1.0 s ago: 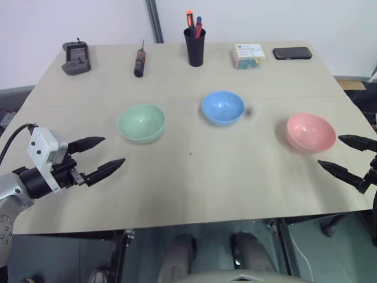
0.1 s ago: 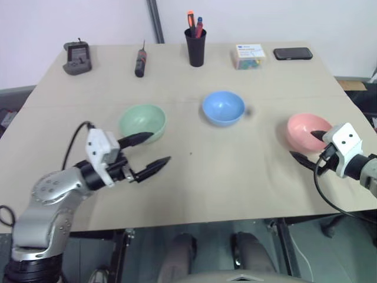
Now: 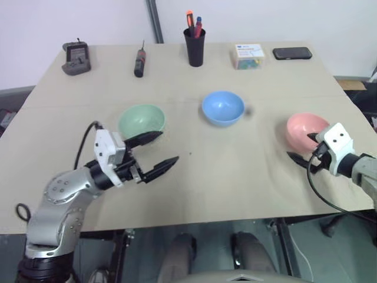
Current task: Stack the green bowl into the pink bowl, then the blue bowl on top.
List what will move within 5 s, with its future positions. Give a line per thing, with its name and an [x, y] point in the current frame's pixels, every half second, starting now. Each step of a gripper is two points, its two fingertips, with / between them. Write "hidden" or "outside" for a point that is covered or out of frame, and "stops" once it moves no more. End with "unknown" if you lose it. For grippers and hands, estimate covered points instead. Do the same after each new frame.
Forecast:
pink bowl: [310, 133] [306, 132] [231, 140] [227, 140] stops
green bowl: [141, 123] [141, 123] [141, 123] [141, 123] [141, 123] [141, 123] [141, 123] [146, 119] [172, 100] [202, 121] [226, 137]
left gripper: [163, 132]/[179, 157] [176, 137]/[187, 166] [167, 139]/[180, 166] [159, 139]/[176, 162] [130, 146]/[150, 167] [134, 123]/[156, 142] [141, 123]/[151, 134] [146, 123]/[152, 130] [167, 109]/[172, 116] [199, 108]/[203, 127] [207, 109]/[216, 135]
right gripper: [307, 135]/[286, 152] [298, 139]/[285, 146] [220, 155]/[215, 161] [223, 126]/[214, 152] [188, 112]/[184, 144] [226, 116]/[216, 147] [254, 116]/[238, 143] [249, 111]/[233, 140] [259, 113]/[240, 140] [279, 114]/[257, 139] [292, 109]/[272, 134]

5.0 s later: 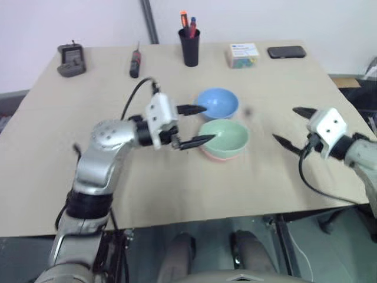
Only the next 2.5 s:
blue bowl: [222, 107] [222, 107] [222, 107] [244, 79] [233, 112] [227, 132]
left gripper: [207, 109]/[216, 135] [158, 130]/[174, 153] [148, 132]/[169, 153] [156, 128]/[176, 150] [163, 127]/[181, 150] [167, 130]/[185, 152]
right gripper: [292, 109]/[272, 134] [242, 101]/[240, 129] [230, 110]/[232, 117] [246, 101]/[247, 106] [250, 110]/[247, 132] [266, 116]/[255, 146]

